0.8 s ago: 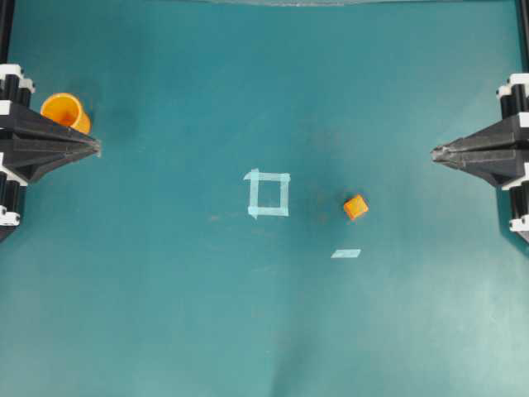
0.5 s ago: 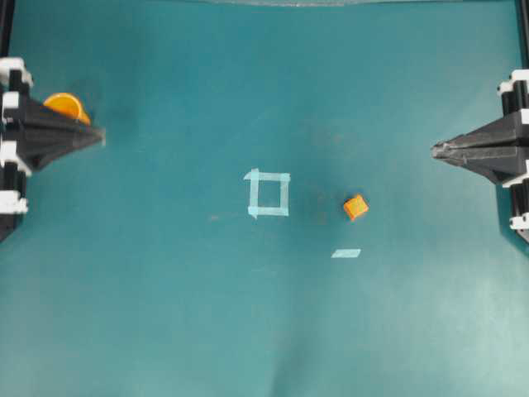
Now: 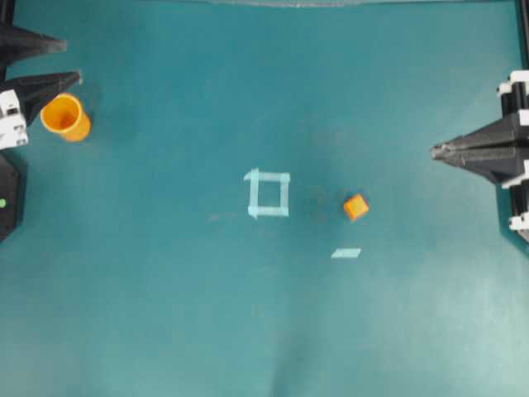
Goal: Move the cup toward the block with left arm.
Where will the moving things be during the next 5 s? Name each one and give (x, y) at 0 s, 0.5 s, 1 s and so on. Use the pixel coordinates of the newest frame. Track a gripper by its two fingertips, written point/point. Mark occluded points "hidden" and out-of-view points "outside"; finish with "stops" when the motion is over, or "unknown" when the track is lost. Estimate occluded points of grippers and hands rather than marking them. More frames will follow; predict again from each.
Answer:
orange cup: (65, 117) (65, 117) (65, 117) (69, 117) (72, 118) (76, 118) (81, 118) (83, 117) (83, 117) (121, 128) (199, 151)
robot's left gripper: (67, 42)/(83, 79) (46, 54)/(72, 101) (25, 72)/(58, 108) (33, 92)/(70, 120) (42, 101)/(79, 126) (56, 105)/(92, 130) (68, 106)/(104, 131) (73, 109)/(109, 134) (73, 117)/(103, 139) (108, 126)/(133, 156) (191, 141)/(209, 180)
robot's right gripper: (440, 164)/(438, 142) (438, 166)/(436, 144) (435, 167)/(433, 145) (434, 166)/(432, 145) (429, 168)/(427, 146) (428, 168)/(426, 147) (424, 170)/(422, 149) stops

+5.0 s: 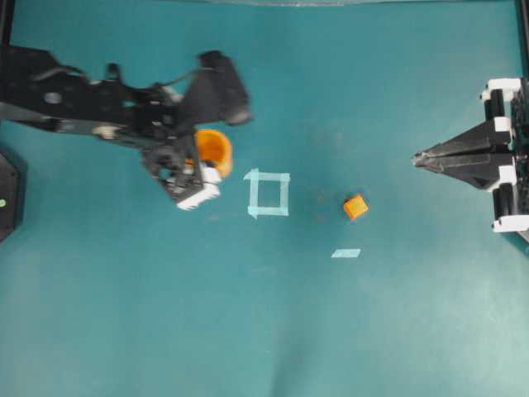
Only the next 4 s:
orange cup: (209, 153) (273, 163) (327, 171) (337, 175) (345, 178) (345, 180) (342, 180) (347, 187) (359, 198)
robot's left gripper: (201, 143)/(217, 183) (280, 149)/(290, 194) (325, 154)/(332, 202) (343, 165)/(349, 211) (342, 168)/(347, 213) (327, 172)/(332, 216) (341, 169)/(346, 214) (347, 174)/(352, 219) (360, 183)/(363, 228)

